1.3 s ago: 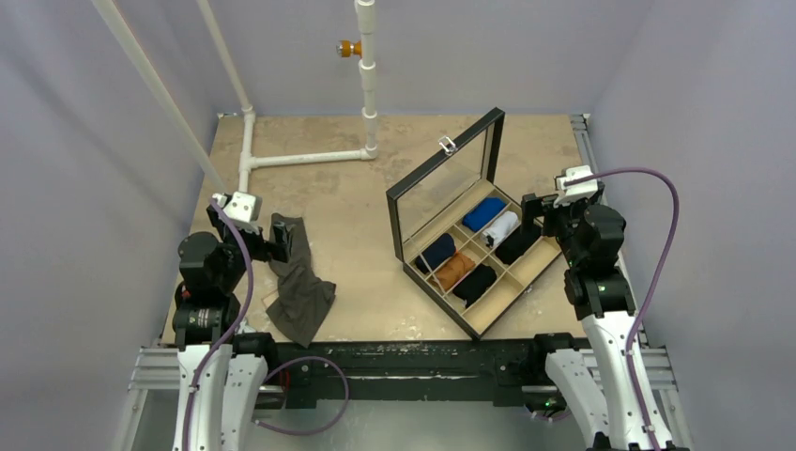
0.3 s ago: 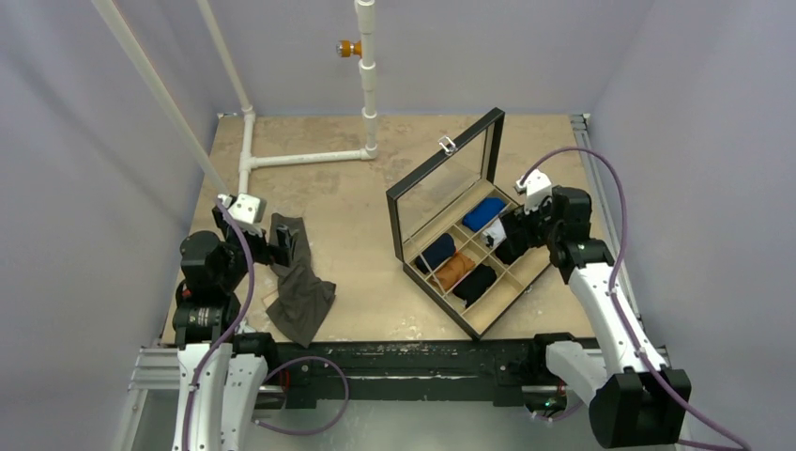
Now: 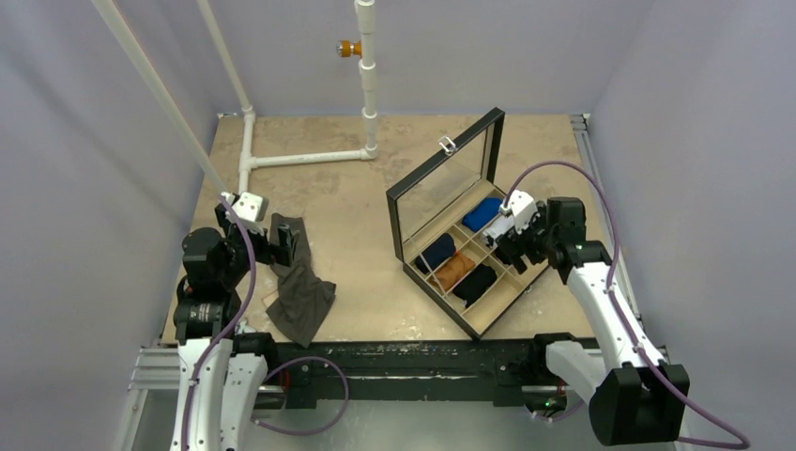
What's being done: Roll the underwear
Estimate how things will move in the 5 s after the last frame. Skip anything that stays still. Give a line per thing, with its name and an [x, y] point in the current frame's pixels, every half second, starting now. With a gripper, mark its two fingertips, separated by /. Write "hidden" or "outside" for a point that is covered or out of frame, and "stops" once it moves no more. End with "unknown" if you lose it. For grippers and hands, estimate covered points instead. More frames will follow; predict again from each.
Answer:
dark grey underwear with beige waistband: [298, 287] [298, 287] [298, 287] [298, 287] [298, 287] [298, 287] [298, 287] [298, 287] [310, 280] [365, 250] [406, 258]
black organizer box with glass lid: [471, 229] [471, 216] [471, 204] [470, 191] [490, 166] [511, 142] [516, 132] stops
robot's left gripper: [262, 219]/[299, 231] [263, 220]/[300, 231] [263, 219]/[300, 231] [264, 220]/[300, 232] [265, 220]/[301, 232] [265, 220]/[301, 232] [267, 221]/[302, 233] [276, 242]/[304, 264] [303, 273]/[310, 286] [354, 242]/[354, 243] [378, 218]/[394, 244]
robot's right gripper: [510, 255]/[533, 234] [508, 289]/[519, 271] [506, 271]/[508, 269] [515, 238]/[516, 238] [534, 208]/[535, 208] [534, 197]/[536, 197] [513, 182]/[526, 186] [512, 171]/[539, 170] [515, 184]/[543, 179] [515, 190]/[543, 184] [496, 217]/[518, 202]

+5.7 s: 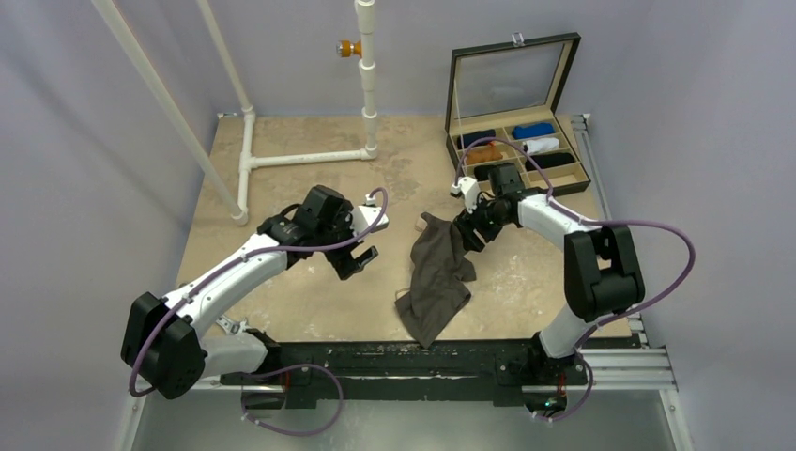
dark grey underwear with beige waistband: [438, 278] [438, 278] [441, 274] [445, 271] [445, 270] [446, 270] [441, 251] [412, 166] [425, 249] stops
robot's left gripper: [347, 238]/[363, 268] [349, 226]/[367, 254] [384, 189]/[404, 205] [425, 208]/[440, 216] [436, 207]/[449, 212] [441, 210]/[452, 211] [442, 209]/[442, 209] [394, 130]/[394, 130] [348, 260]/[363, 287] [366, 214]/[386, 234] [400, 193]/[420, 190]
robot's right gripper: [464, 247]/[475, 233] [469, 239]/[471, 236] [483, 220]/[483, 220] [488, 225]/[488, 225] [490, 236]/[490, 236] [486, 228]/[486, 228] [484, 208]/[484, 208] [467, 145]/[467, 145] [468, 271]/[473, 251] [463, 246]/[472, 227] [455, 267]/[461, 251]

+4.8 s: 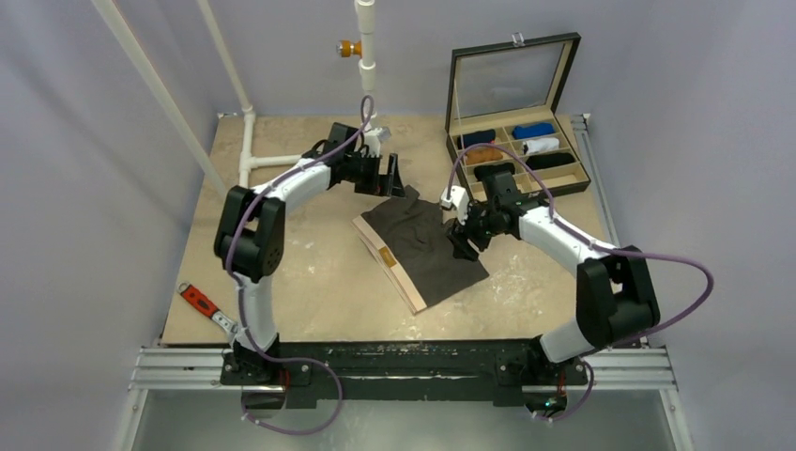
robot's left gripper: [385, 194]/[407, 196] [412, 198]/[431, 192] [398, 200]/[421, 196] [397, 192]/[422, 191] [373, 212]/[394, 209] [373, 225]/[392, 220] [371, 231]/[391, 226] [365, 229]/[387, 225] [362, 213]/[385, 214] [353, 198]/[375, 216] [355, 220]/[374, 245]
robot's right gripper: [453, 255]/[460, 238] [459, 276]/[463, 260] [465, 283]/[468, 265] [468, 281]/[474, 261] [433, 220]/[442, 202] [407, 209]/[414, 200] [407, 212]/[415, 204] [411, 209]/[420, 201] [424, 203]/[432, 187] [479, 271]/[485, 249] [489, 290]/[492, 269]

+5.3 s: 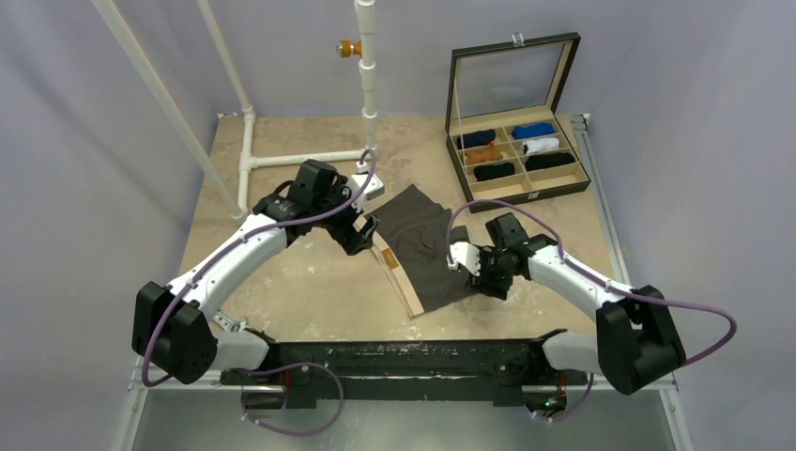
robot's left gripper: [353, 219]/[372, 245] [354, 224]/[372, 250] [373, 267]/[383, 297] [396, 287]/[398, 318] [398, 294]/[398, 315] [399, 314]/[399, 314] [407, 333]/[407, 333] [412, 329]/[412, 329] [389, 274]/[389, 274] [370, 265]/[370, 265] [362, 265]/[362, 265]
robot's right gripper: [485, 293]/[487, 274] [483, 289]/[484, 284] [475, 291]/[475, 291] [467, 294]/[467, 294] [468, 295]/[468, 295] [470, 297]/[470, 297] [480, 305]/[480, 305] [483, 277]/[483, 277] [456, 225]/[456, 225] [426, 217]/[426, 217] [418, 215]/[418, 214]

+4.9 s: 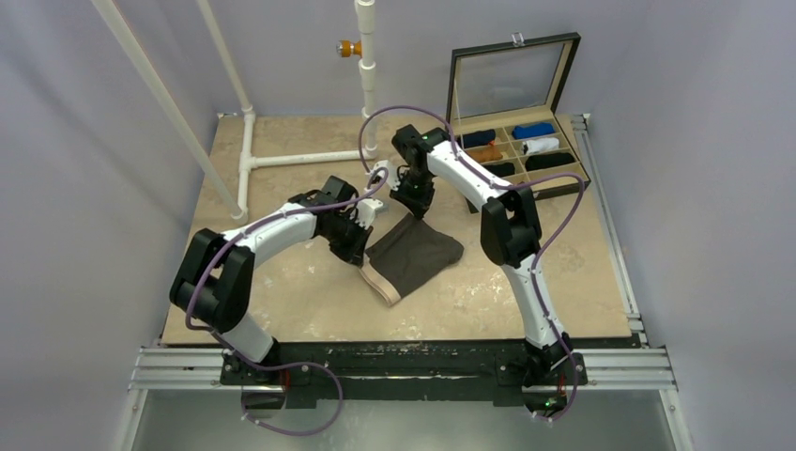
robot's left gripper: [362, 266]/[362, 266] [359, 257]/[359, 257] [355, 247]/[355, 247] [342, 234]/[354, 238] [346, 229]/[360, 234] [357, 247]/[369, 258] [368, 274]/[373, 288] [368, 278]/[372, 292] [368, 278]/[371, 292] [369, 280]/[373, 296] [362, 238]/[375, 254]
robot's right gripper: [419, 216]/[419, 216] [413, 215]/[416, 210] [414, 214]/[423, 199] [428, 228]/[437, 211] [443, 255]/[452, 235] [451, 269]/[460, 249] [447, 267]/[453, 250] [449, 260]/[451, 256] [455, 259]/[455, 259] [458, 261]/[462, 249] [451, 244]/[457, 230]

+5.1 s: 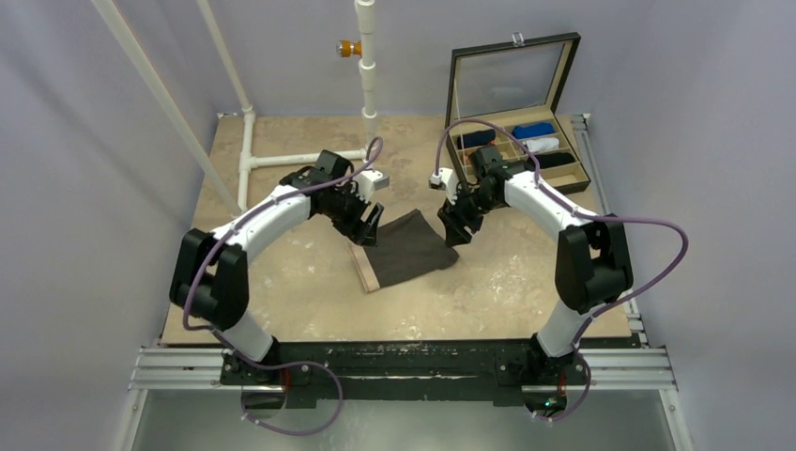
dark grey underwear with beige waistband: [402, 250] [402, 250] [402, 250] [403, 250] [405, 250] [409, 245] [412, 242] [394, 244] [377, 246] [380, 248] [382, 250]
robot's left gripper: [363, 234]/[377, 246] [373, 246]/[389, 248] [371, 240]/[389, 244] [361, 230]/[377, 241] [343, 234]/[359, 255] [385, 227]/[396, 246] [441, 218]/[453, 219] [430, 221]/[448, 220] [363, 216]/[386, 212] [377, 256]/[396, 266] [396, 277]/[415, 283]
robot's right gripper: [446, 244]/[451, 232] [434, 255]/[436, 243] [427, 263]/[429, 252] [431, 274]/[433, 263] [442, 261]/[447, 246] [450, 224]/[462, 203] [486, 231]/[505, 216] stops

